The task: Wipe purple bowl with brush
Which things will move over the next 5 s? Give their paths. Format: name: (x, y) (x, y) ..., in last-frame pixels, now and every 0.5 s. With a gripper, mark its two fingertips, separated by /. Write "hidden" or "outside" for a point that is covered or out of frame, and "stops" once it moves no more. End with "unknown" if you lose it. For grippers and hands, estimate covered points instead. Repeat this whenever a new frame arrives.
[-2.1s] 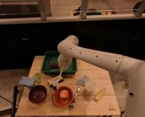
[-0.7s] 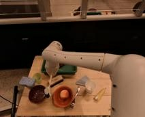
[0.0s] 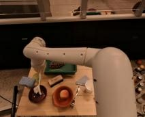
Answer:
white dish brush: (39, 85) (39, 86) (39, 87) (38, 87) (38, 88) (41, 85) (42, 84) (38, 85) (38, 89) (40, 87) (40, 86)
robot's right gripper: (40, 75)/(39, 75) (41, 77)/(40, 77) (44, 76)/(43, 76) (41, 75)/(39, 75) (39, 79)/(38, 79) (44, 80)/(43, 80) (44, 75)/(43, 75) (37, 76)/(36, 76) (38, 80)/(37, 80) (42, 80)/(41, 80) (42, 75)/(41, 75)

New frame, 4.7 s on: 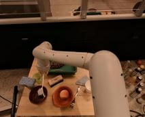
white dish brush: (42, 86) (39, 86) (39, 85) (42, 85) (42, 83) (38, 82) stops
robot's right gripper: (43, 77)/(42, 77) (39, 75)/(38, 75) (39, 79)/(38, 79) (45, 79)/(44, 79) (44, 74)/(43, 74) (40, 73)/(39, 73) stops

